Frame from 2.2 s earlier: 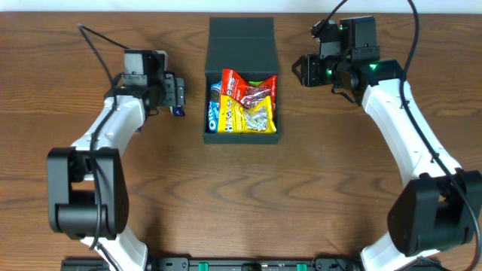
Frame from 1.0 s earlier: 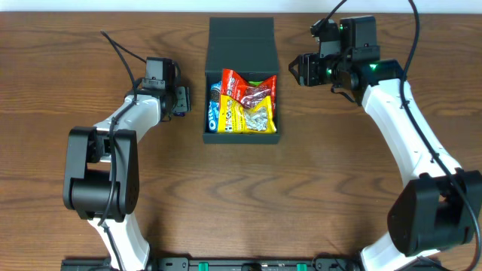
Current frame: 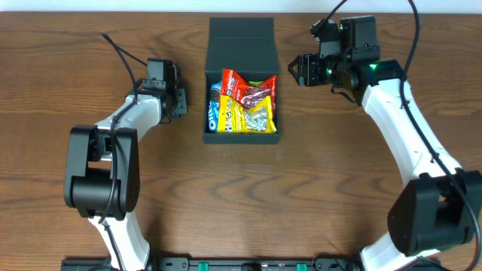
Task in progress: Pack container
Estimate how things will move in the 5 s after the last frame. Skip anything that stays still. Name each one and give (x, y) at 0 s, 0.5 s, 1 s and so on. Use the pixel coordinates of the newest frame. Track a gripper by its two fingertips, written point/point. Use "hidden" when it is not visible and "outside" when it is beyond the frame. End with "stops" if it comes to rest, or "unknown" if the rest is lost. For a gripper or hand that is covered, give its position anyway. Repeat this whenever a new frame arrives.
dark blue Dairy Milk chocolate bar: (172, 97) hidden hidden hidden (211, 108) stops
left gripper: (182, 102)/(167, 100) (181, 91)/(166, 90) (192, 90)/(177, 88) (205, 95)/(190, 92) (217, 99)/(203, 96) (194, 104)/(175, 102) (171, 109)/(147, 107) (152, 112)/(126, 112) (149, 112)/(130, 112) (162, 106)/(144, 106) (210, 88)/(192, 85)
right gripper: (288, 67)/(300, 72) (300, 62)/(312, 67) (304, 62)/(315, 68) (304, 64)/(315, 70) stops

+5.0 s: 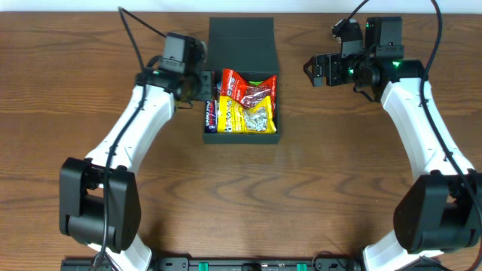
dark green box with hinged lid: (242, 81) (242, 81) (242, 81) (242, 81) (242, 81) (242, 81) (242, 80) (241, 73) (241, 68) (240, 80) (240, 110)
left gripper: (210, 88)/(192, 85) (235, 93)/(212, 90) (223, 80)/(201, 77) (191, 64)/(182, 64) (185, 60)/(180, 63) (197, 59)/(194, 62) (205, 59)/(203, 62) (204, 49)/(202, 53) (204, 41)/(203, 45) (202, 42)/(200, 46) (200, 54)/(197, 57)
right gripper: (304, 68)/(315, 72) (304, 69)/(315, 73) (309, 65)/(319, 71) (312, 61)/(318, 68) (295, 65)/(299, 70) (281, 67)/(285, 72) (276, 65)/(280, 70) (276, 49)/(279, 63) (280, 46)/(282, 60) (277, 49)/(279, 61) (270, 57)/(270, 60)

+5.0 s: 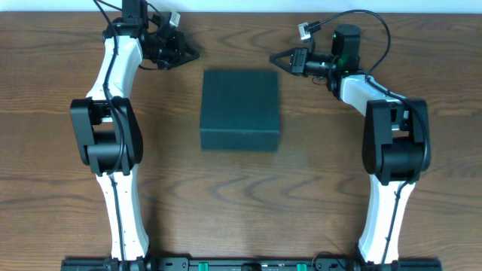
left gripper: (200, 54)/(197, 57) (194, 58)/(191, 61) (188, 62)/(185, 65) (207, 80)/(203, 83) (229, 104)/(224, 107) (234, 109)/(229, 112) (233, 113)/(229, 115) (233, 114)/(229, 116) (233, 115)/(228, 117) (221, 112)/(209, 126) (210, 146)/(180, 156)
right gripper: (270, 57)/(270, 60) (289, 56)/(290, 60) (309, 55)/(310, 59) (313, 80)/(315, 84) (297, 126)/(300, 131) (278, 149)/(280, 154) (266, 147)/(268, 152) (256, 147)/(258, 152) (246, 148)/(249, 153) (273, 153)/(276, 158) (278, 169)/(287, 186)

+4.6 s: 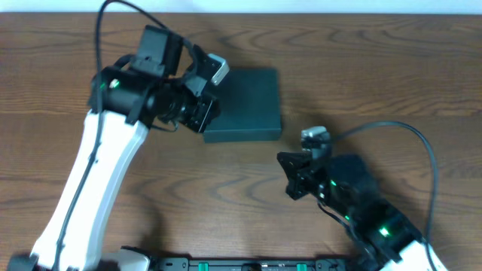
left gripper: (218, 114)/(205, 131) (207, 154)/(174, 163) (197, 195)/(143, 194) (199, 195)/(143, 194) (163, 135)/(114, 134) (160, 155)/(119, 155) (165, 162)/(125, 161) stops
right gripper: (277, 155)/(280, 160) (279, 172)/(288, 192) (280, 190)/(296, 224) (282, 193)/(297, 227) (282, 193)/(297, 227) (282, 193)/(297, 227) (282, 193)/(297, 227) (282, 193)/(297, 227) (285, 196)/(301, 229) (301, 198)/(327, 198) (305, 198)/(332, 191)

